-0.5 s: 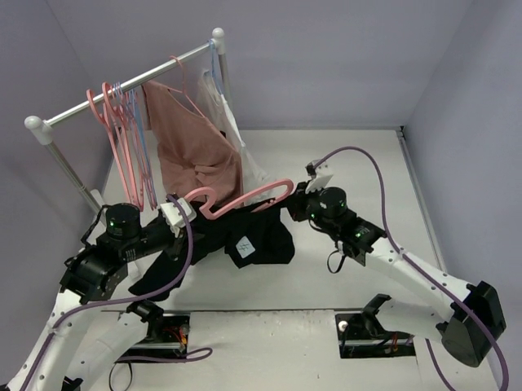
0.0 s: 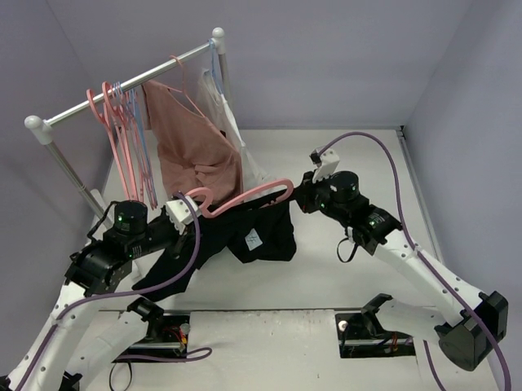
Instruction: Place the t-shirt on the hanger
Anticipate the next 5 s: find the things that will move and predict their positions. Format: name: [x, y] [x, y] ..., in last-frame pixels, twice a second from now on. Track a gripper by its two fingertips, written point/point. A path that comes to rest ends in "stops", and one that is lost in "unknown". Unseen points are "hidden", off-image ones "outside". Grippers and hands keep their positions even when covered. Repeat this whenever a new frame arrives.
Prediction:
black t-shirt: [219, 241] [220, 232] [222, 222] [218, 210] [215, 230] [218, 238] [220, 239] [226, 243] [226, 243] [227, 242] [234, 233]
thick pink plastic hanger: [219, 215] [224, 206] [229, 197] [227, 175] [231, 192] [233, 210] [233, 218] [242, 224] [243, 224] [245, 224] [241, 210]
robot's left gripper: [198, 230]/[199, 230] [201, 215]/[202, 215] [208, 215]/[208, 216] [213, 183]/[214, 184] [214, 214]/[214, 215] [218, 221]/[219, 221] [215, 231]/[215, 232] [222, 233]/[222, 234] [221, 230]/[222, 231] [221, 232]/[222, 233] [209, 216]/[214, 225]
robot's right gripper: [294, 191]/[294, 191] [298, 170]/[298, 170] [299, 161]/[299, 161] [245, 139]/[245, 139] [248, 188]/[248, 188] [245, 207]/[260, 189] [277, 207]/[286, 178] [264, 225]/[263, 207] [265, 222]/[265, 220] [272, 221]/[272, 217] [272, 211]/[272, 210]

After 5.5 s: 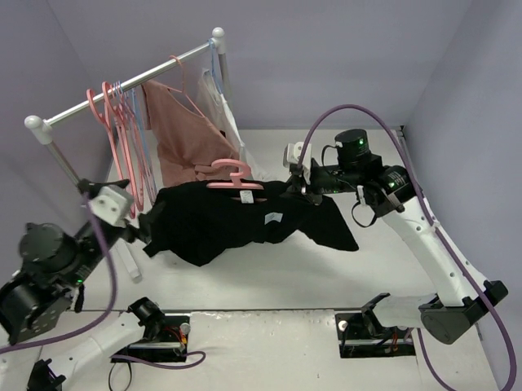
black t-shirt: [245, 218] [254, 197] [262, 217] [240, 207] [213, 191] [195, 179] stops
thick pink plastic hanger: [238, 186] [242, 157] [237, 175] [209, 151] [180, 121] [163, 103] [158, 107] [159, 111] stops
second thick pink hanger: [115, 152] [115, 152] [115, 152] [114, 152] [113, 152] [113, 152] [122, 149] [124, 146] [121, 144] stops
third thick pink hanger: [126, 146] [128, 145] [127, 146] [126, 146] [126, 146] [133, 144] [135, 141] [138, 137] stops
bunch of thin blue and pink hangers: [140, 147] [140, 148] [140, 146] [139, 146] [137, 146] [144, 144] [147, 141] [145, 137] stops
robot's left gripper: [137, 181]/[165, 199] [86, 169]/[122, 183] [110, 178]/[143, 190] [89, 185]/[123, 186] [74, 194]/[109, 192] [78, 197]/[113, 195] [81, 201]/[115, 200] [86, 214]/[119, 212] [100, 229]/[131, 228] [94, 242]/[124, 237] [104, 239]/[133, 235]
robot's right gripper: [280, 191]/[280, 191] [293, 158]/[293, 157] [281, 188]/[281, 187] [228, 185]/[229, 184] [207, 144]/[207, 143] [185, 121]/[185, 120] [175, 138]/[179, 136] [211, 143]/[240, 123] [348, 177]/[384, 178] [359, 187]/[393, 193] [354, 188]/[388, 194]

